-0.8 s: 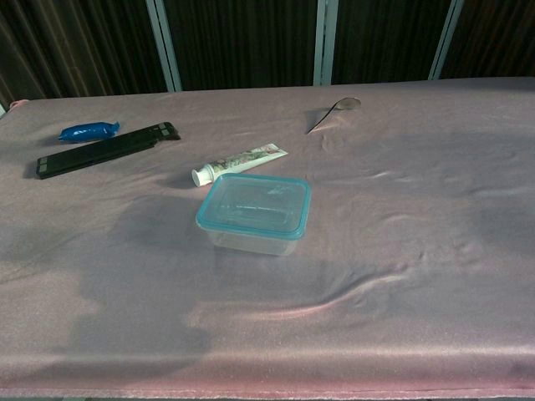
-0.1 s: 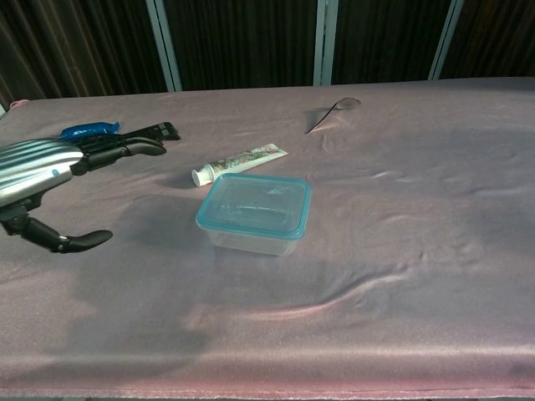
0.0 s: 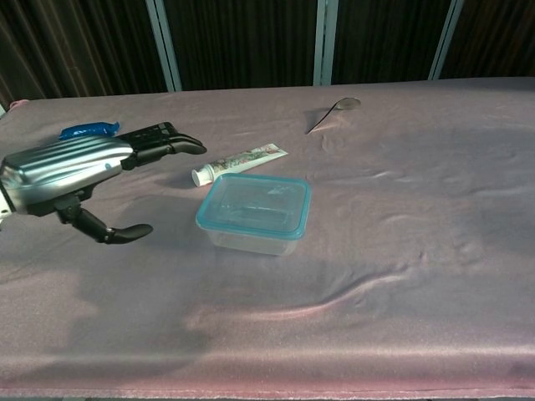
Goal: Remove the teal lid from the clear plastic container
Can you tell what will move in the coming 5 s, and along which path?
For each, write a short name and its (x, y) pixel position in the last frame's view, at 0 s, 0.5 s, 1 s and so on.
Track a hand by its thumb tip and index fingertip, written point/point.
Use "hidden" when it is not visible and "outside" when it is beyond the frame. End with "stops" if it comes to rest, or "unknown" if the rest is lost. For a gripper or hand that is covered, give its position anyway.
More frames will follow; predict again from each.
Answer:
teal lid: (255, 205) (255, 205) (258, 203) (260, 200) (263, 202) (267, 209) (272, 215) (283, 216) (286, 213) stops
clear plastic container: (255, 216) (255, 216) (258, 214) (260, 211) (263, 212) (267, 219) (272, 225) (283, 226) (284, 223) stops
left robot hand: (151, 228)/(205, 151) (206, 230)/(255, 168) (210, 228)/(256, 170) (218, 232)/(265, 174) (226, 232)/(270, 175) (230, 242)/(273, 180) (237, 250)/(279, 184) (250, 251)/(291, 184) stops
right robot hand: outside outside outside outside outside outside outside (435, 247)/(389, 189) (353, 254)/(325, 217) (322, 249)/(305, 224) (317, 248)/(302, 224)

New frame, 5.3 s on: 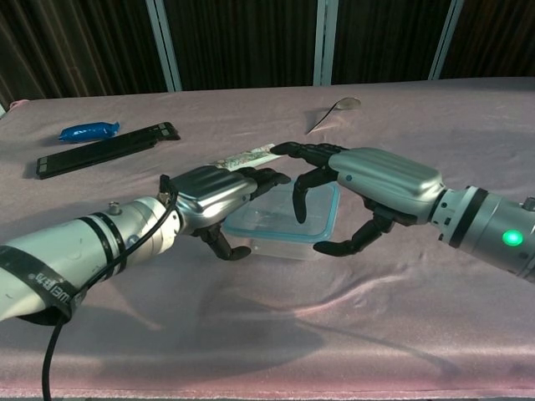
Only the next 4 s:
teal lid: (282, 209) (283, 206) (283, 204) (288, 199) (296, 187) (335, 187) (396, 199) (409, 211) (407, 218)
clear plastic container: (282, 220) (282, 220) (282, 227) (287, 227) (304, 232) (313, 236) stops
left robot hand: (250, 250)/(289, 181) (248, 251)/(289, 183) (245, 256)/(288, 189) (249, 256)/(294, 186) (247, 245)/(293, 174) (220, 231)/(266, 160) (181, 221)/(226, 149) outside outside
right robot hand: (314, 246)/(301, 222) (313, 235)/(300, 208) (315, 219)/(305, 198) (313, 209)/(322, 197) (322, 201)/(334, 189) (359, 204)/(368, 193) (411, 216)/(418, 207) outside outside

